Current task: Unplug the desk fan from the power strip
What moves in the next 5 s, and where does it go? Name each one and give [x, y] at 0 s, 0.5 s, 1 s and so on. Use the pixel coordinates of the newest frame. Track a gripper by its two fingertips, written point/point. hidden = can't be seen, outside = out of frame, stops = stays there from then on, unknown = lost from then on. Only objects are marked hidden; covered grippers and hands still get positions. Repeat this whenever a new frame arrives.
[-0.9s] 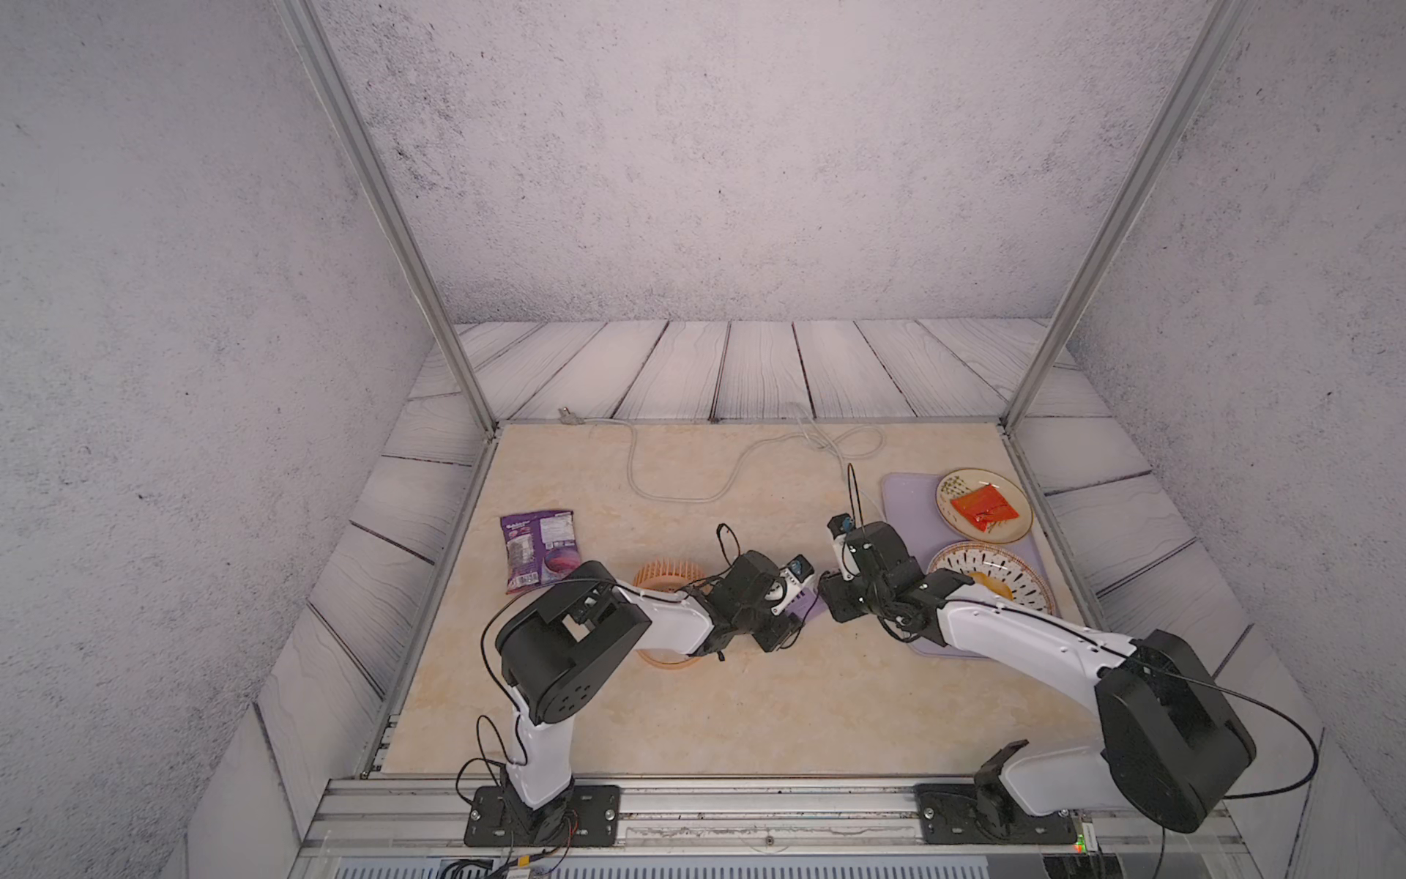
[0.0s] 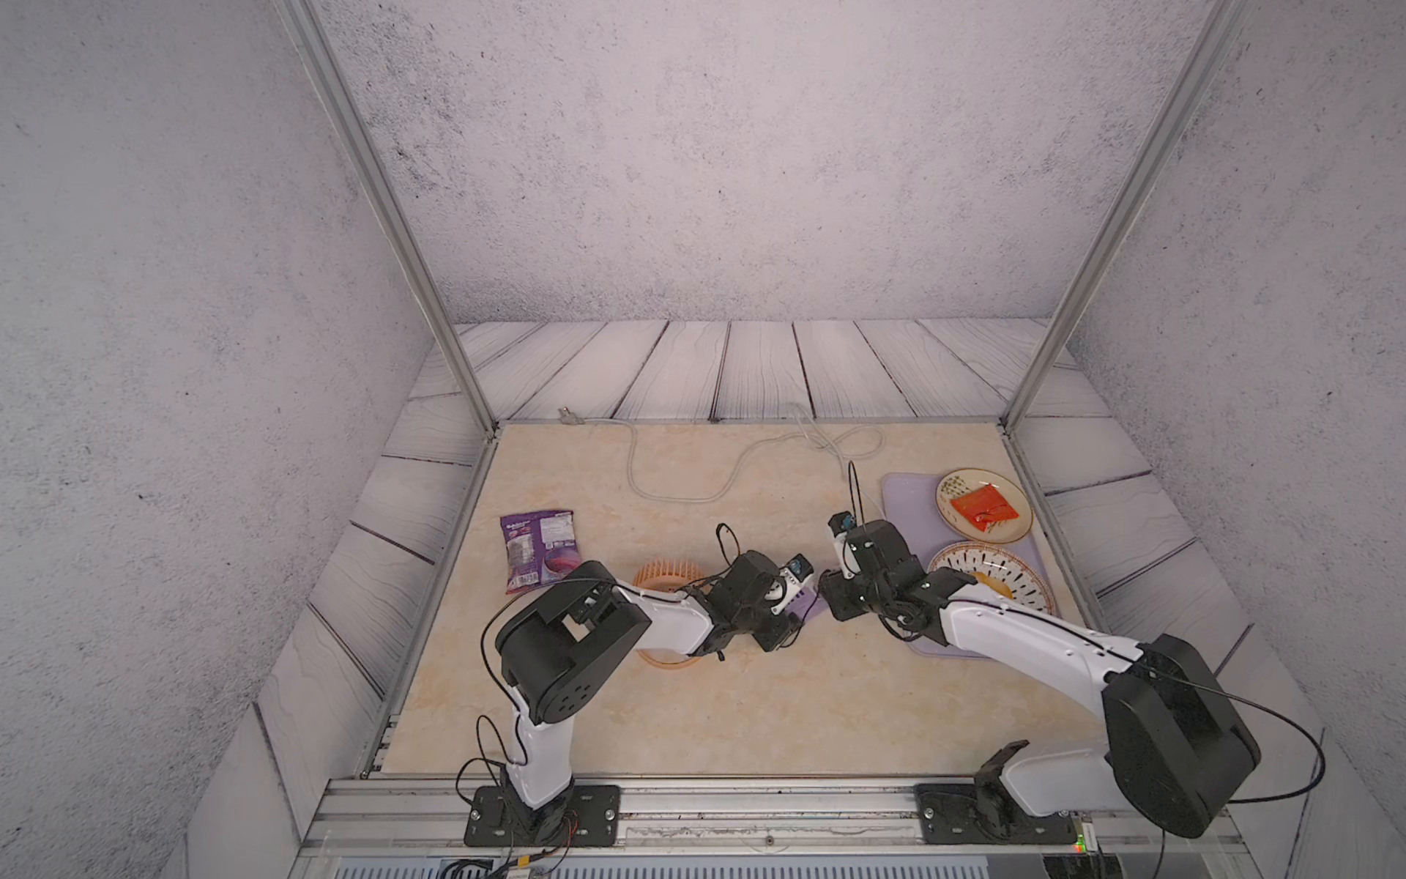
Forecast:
robot's left gripper: [783, 601]/[801, 623] [782, 600]/[801, 621] [778, 592]/[798, 613] [786, 576]/[807, 597] [784, 575]/[804, 596] [779, 568]/[805, 594] [767, 537]/[797, 562] [735, 534]/[771, 553] [726, 533]/[764, 549] stops
robot's right gripper: [818, 589]/[840, 582] [812, 591]/[833, 584] [825, 590]/[847, 583] [831, 595]/[854, 588] [834, 597]/[857, 591] [835, 600]/[858, 594] [830, 607]/[852, 601] [807, 637]/[824, 632] [787, 643]/[802, 640] [788, 649]/[802, 647] [804, 659]/[829, 655]

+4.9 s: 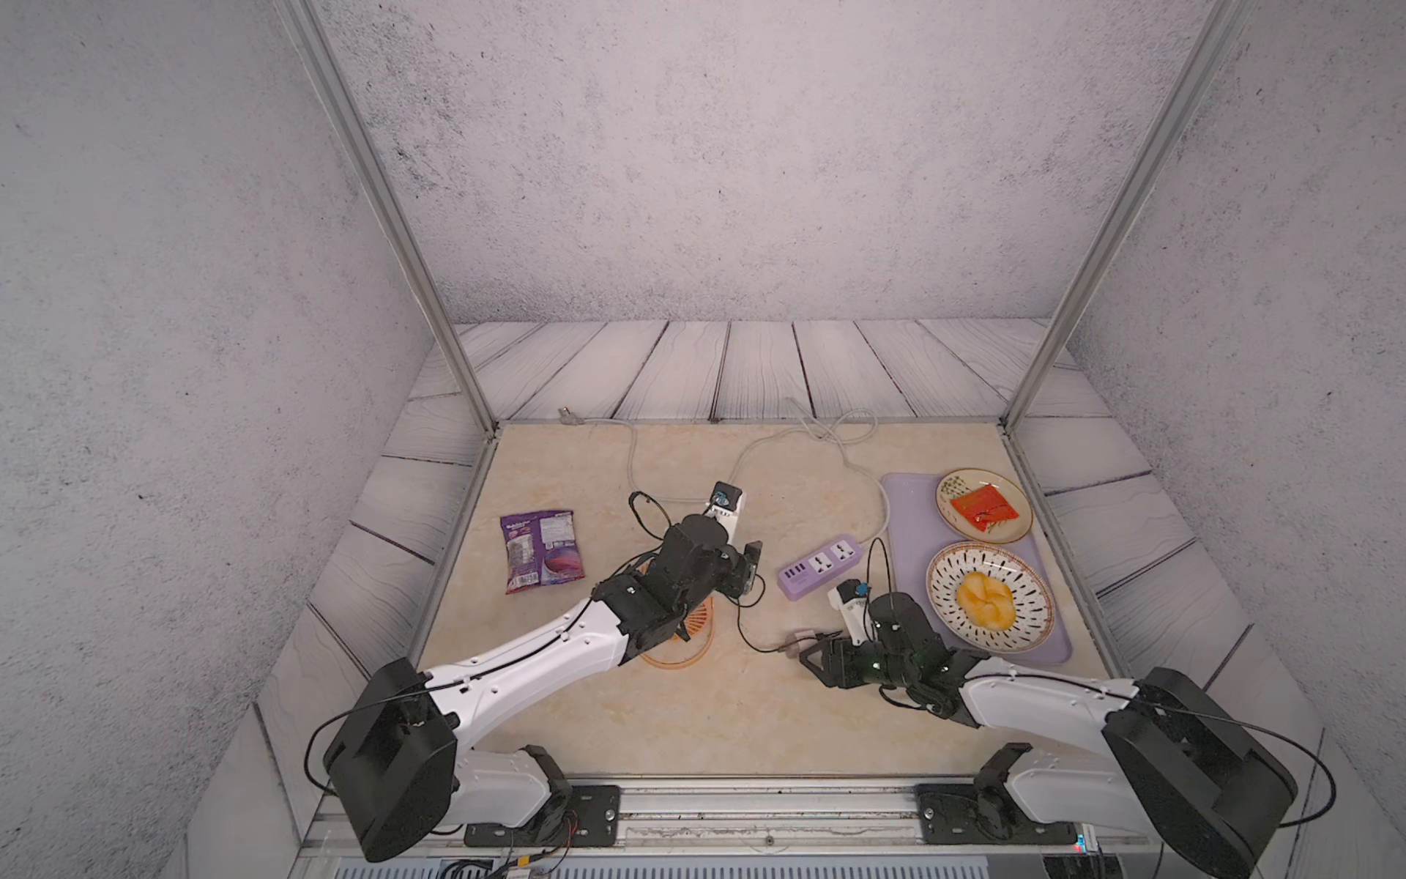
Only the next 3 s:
robot's left gripper: [720, 530]/[759, 545] [718, 532]/[757, 547] [682, 523]/[729, 532] [609, 492]/[671, 491] [521, 498]/[581, 488] [523, 535]/[575, 527] [535, 549]/[588, 544]
robot's right gripper: [800, 658]/[823, 654] [817, 666]/[844, 661] [837, 645]/[887, 638] [866, 546]/[927, 548] [915, 486]/[977, 497] [937, 532]/[997, 540] [926, 546]/[984, 553]

